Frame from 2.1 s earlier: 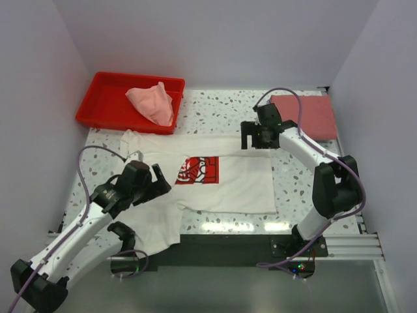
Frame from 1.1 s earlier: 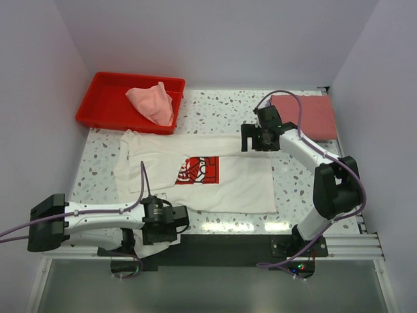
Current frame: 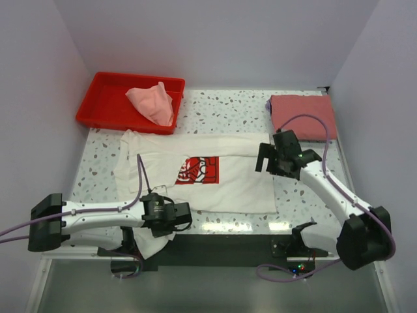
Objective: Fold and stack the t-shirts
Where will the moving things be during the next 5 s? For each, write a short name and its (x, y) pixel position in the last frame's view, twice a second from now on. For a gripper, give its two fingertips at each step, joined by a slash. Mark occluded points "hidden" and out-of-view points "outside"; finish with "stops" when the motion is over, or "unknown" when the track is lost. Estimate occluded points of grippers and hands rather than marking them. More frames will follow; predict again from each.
white t-shirt with red print: (190, 181) (190, 181) (190, 179) (191, 176) (191, 172) (193, 166) (194, 163) stops
robot's left gripper: (166, 232)/(166, 232) (162, 228)/(162, 228) (160, 223)/(160, 223) (159, 212)/(159, 212) (157, 192)/(157, 192) (155, 169)/(155, 169) (156, 153)/(156, 153) (154, 147)/(160, 146) (147, 148)/(168, 142) (142, 178)/(163, 169) (143, 174)/(155, 168)
robot's right gripper: (257, 169)/(279, 173) (260, 201)/(279, 209) (265, 211)/(274, 215) (269, 208)/(269, 209) (268, 191)/(268, 191) (268, 178)/(268, 178) (267, 162)/(267, 162) (264, 159)/(267, 160) (255, 148)/(276, 154) (241, 162)/(260, 165) (242, 161)/(262, 164)

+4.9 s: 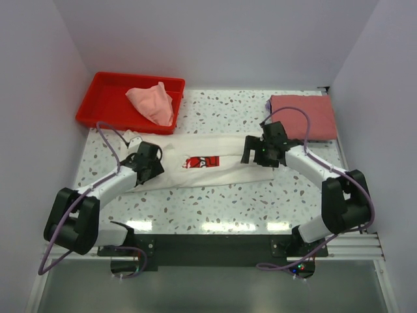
white t-shirt with red print: (194, 161) (194, 161) (194, 161) (194, 161) (194, 161) (194, 161) (194, 161) (194, 161) (194, 162) (212, 180) (231, 181)
robot's left gripper: (142, 176)/(157, 169) (145, 165)/(145, 165) (141, 157)/(141, 157) (132, 156)/(146, 143) (134, 157)/(149, 144) (142, 150)/(157, 138) (135, 138)/(150, 125) (143, 149)/(161, 139) (146, 155)/(164, 145) (165, 157)/(183, 150) (210, 156)/(229, 155)
robot's right gripper: (242, 162)/(262, 165) (245, 164)/(265, 166) (246, 164)/(267, 166) (247, 164)/(268, 166) (246, 163)/(267, 165) (246, 162)/(266, 164) (246, 163)/(267, 164) (233, 151)/(253, 150) (231, 152)/(250, 150) (247, 184)/(268, 184) (250, 204)/(272, 204)

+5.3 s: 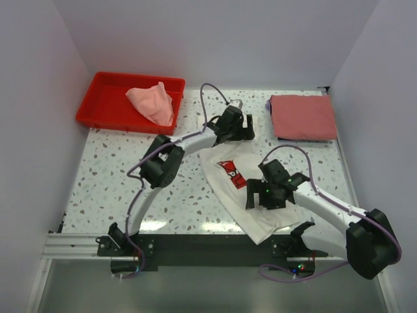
white t-shirt with red print: (244, 177) (237, 174) (232, 172) (232, 172) (232, 172) (228, 168) (224, 164) (223, 164) (223, 164) (222, 166) (221, 169)
robot's left gripper: (235, 137)/(253, 136) (229, 122)/(245, 115) (230, 122)/(245, 116) (221, 105)/(240, 105) (185, 169)/(203, 169) (190, 184)/(208, 184) (182, 190)/(201, 191) (189, 214)/(207, 220) (196, 220)/(199, 221) (195, 221)/(195, 221) (188, 229)/(188, 229)
robot's right gripper: (246, 208)/(267, 208) (229, 223)/(248, 218) (219, 215)/(239, 207) (226, 171)/(249, 169) (217, 150)/(238, 148) (213, 148)/(233, 147) (209, 141)/(229, 142) (223, 142)/(245, 143) (238, 176)/(261, 177) (247, 197)/(270, 197) (244, 229)/(265, 229)

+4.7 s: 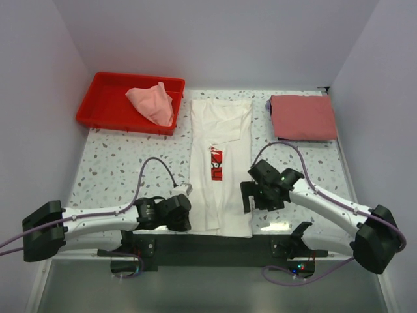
white t-shirt with red print: (221, 168) (220, 170) (220, 171) (220, 170) (220, 158) (220, 147) stops
robot's left gripper: (190, 227)/(190, 227) (189, 229)/(189, 229) (189, 230)/(190, 230) (187, 232)/(188, 232) (198, 199)/(198, 199) (194, 160)/(194, 160) (195, 146)/(196, 146) (195, 144)/(196, 144) (195, 145)/(195, 145) (185, 140)/(205, 137) (169, 152)/(189, 148)
robot's right gripper: (245, 212)/(267, 210) (242, 233)/(257, 233) (246, 239)/(246, 239) (245, 242)/(246, 242) (232, 203)/(232, 203) (235, 163)/(235, 163) (241, 154)/(242, 154) (243, 150)/(243, 150) (243, 151)/(243, 151) (233, 142)/(252, 146) (216, 152)/(233, 153)

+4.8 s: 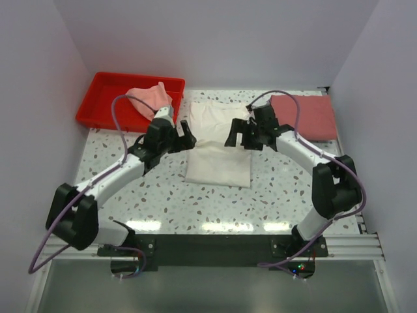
white t-shirt with red print: (220, 144) (220, 144) (220, 144) (220, 144) (220, 144) (220, 144) (220, 144) (220, 144) (218, 146) (217, 153) (215, 163)
robot's left gripper: (175, 143)/(195, 139) (153, 175)/(173, 169) (152, 182)/(172, 175) (161, 179)/(180, 174) (172, 176)/(190, 171) (173, 176)/(192, 171) (180, 177)/(189, 175) (186, 177)/(188, 177) (186, 181)/(186, 181) (184, 183)/(184, 183) (183, 185)/(183, 185)
robot's right gripper: (225, 145)/(243, 148) (192, 153)/(209, 151) (178, 134)/(195, 133) (212, 132)/(230, 133) (223, 140)/(241, 143) (227, 129)/(245, 132) (246, 126)/(267, 131) (253, 144)/(273, 150) (243, 171)/(262, 174) (238, 186)/(249, 187) (240, 193)/(240, 193)

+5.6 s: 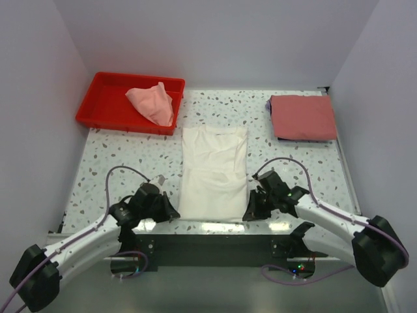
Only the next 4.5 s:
white t-shirt with red print: (214, 174) (214, 168) (212, 160) (212, 157) (211, 153) (211, 152) stops
robot's left gripper: (178, 215)/(178, 215) (176, 209)/(176, 209) (173, 166)/(173, 166) (174, 141)/(174, 141) (175, 129)/(175, 129) (180, 123)/(180, 123) (186, 120)/(186, 120) (180, 119)/(197, 115) (185, 118)/(203, 114) (194, 132)/(211, 128)
robot's right gripper: (244, 219)/(244, 219) (245, 209)/(246, 209) (245, 178)/(246, 178) (245, 159)/(246, 159) (243, 149)/(244, 149) (243, 143)/(243, 144) (244, 140)/(244, 141) (238, 132)/(254, 138) (227, 137)/(243, 141) (221, 134)/(238, 138)

